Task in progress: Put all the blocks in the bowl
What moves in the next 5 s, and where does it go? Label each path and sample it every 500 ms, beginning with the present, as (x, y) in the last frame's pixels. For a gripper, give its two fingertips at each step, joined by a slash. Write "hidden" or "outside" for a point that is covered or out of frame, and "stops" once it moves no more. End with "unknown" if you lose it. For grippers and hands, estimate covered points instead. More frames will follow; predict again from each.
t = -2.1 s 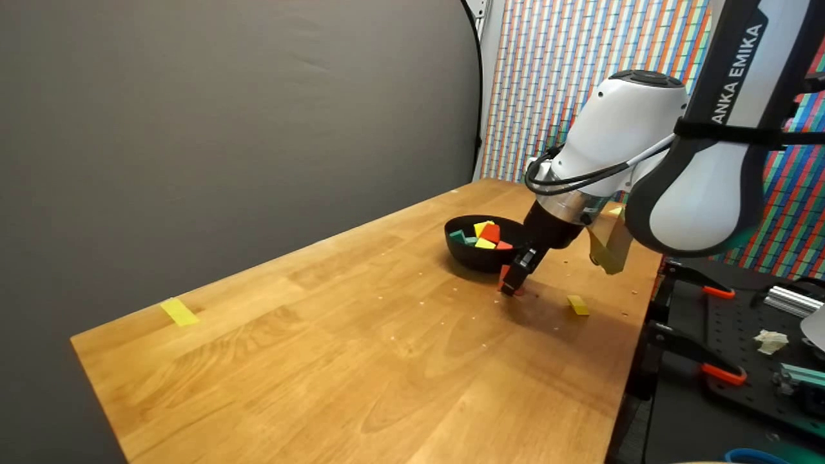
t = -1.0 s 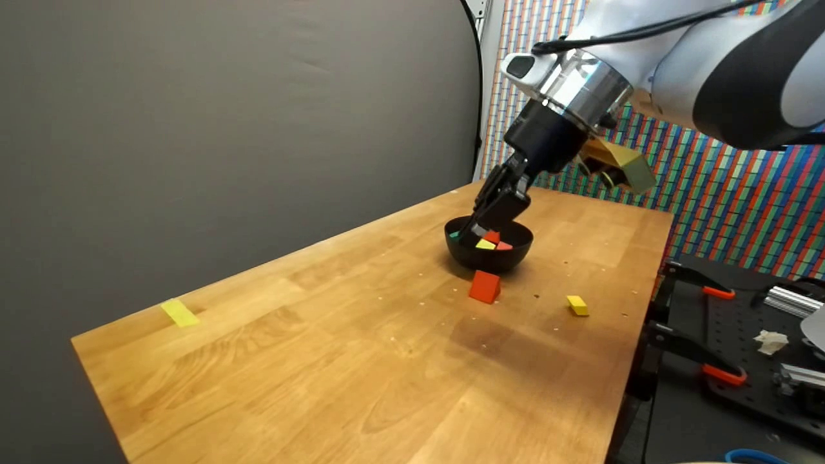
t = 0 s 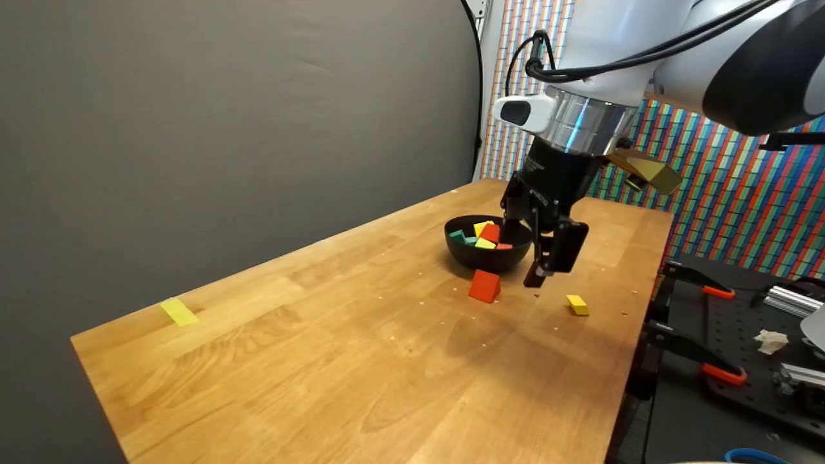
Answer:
red wedge block: (485, 286) (485, 286) (485, 286) (485, 286) (485, 286) (483, 285) (480, 287) (481, 277) (487, 256) (492, 236) (492, 240)
gripper: (504, 244)/(529, 285) (504, 237)/(541, 274) (518, 260)/(575, 289) (504, 257)/(558, 286) (478, 254)/(524, 283) (461, 267)/(498, 292) (469, 286)/(489, 299) (461, 263)/(482, 279) (478, 186)/(492, 203) (493, 207)/(502, 223) (499, 226)/(507, 255)

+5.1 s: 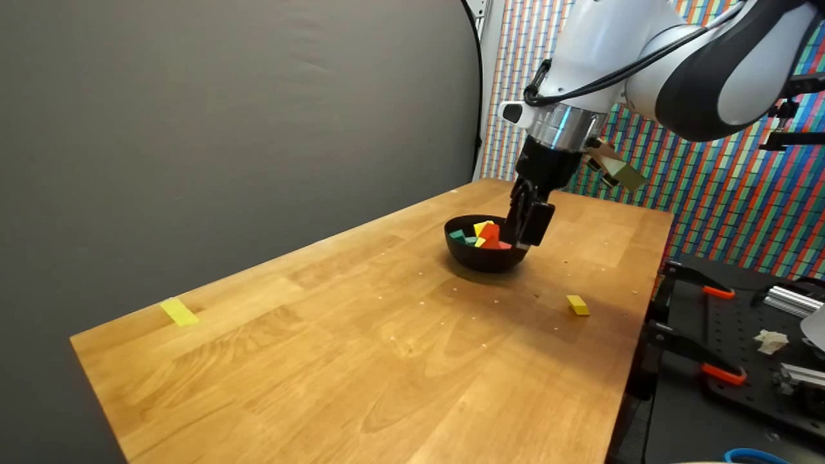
small yellow block: (577, 305) (577, 305) (577, 305) (577, 305) (577, 305) (577, 307) (561, 297) (523, 231) (492, 213) (477, 226) (471, 235)
gripper: (508, 230)/(514, 259) (537, 212)/(531, 242) (539, 231)/(533, 261) (557, 265)/(545, 294) (573, 285)/(558, 315) (576, 300)/(564, 321) (565, 308)/(560, 315) (511, 245)/(507, 251) (486, 171)/(482, 177) (476, 182)/(466, 198) (485, 192)/(482, 205)

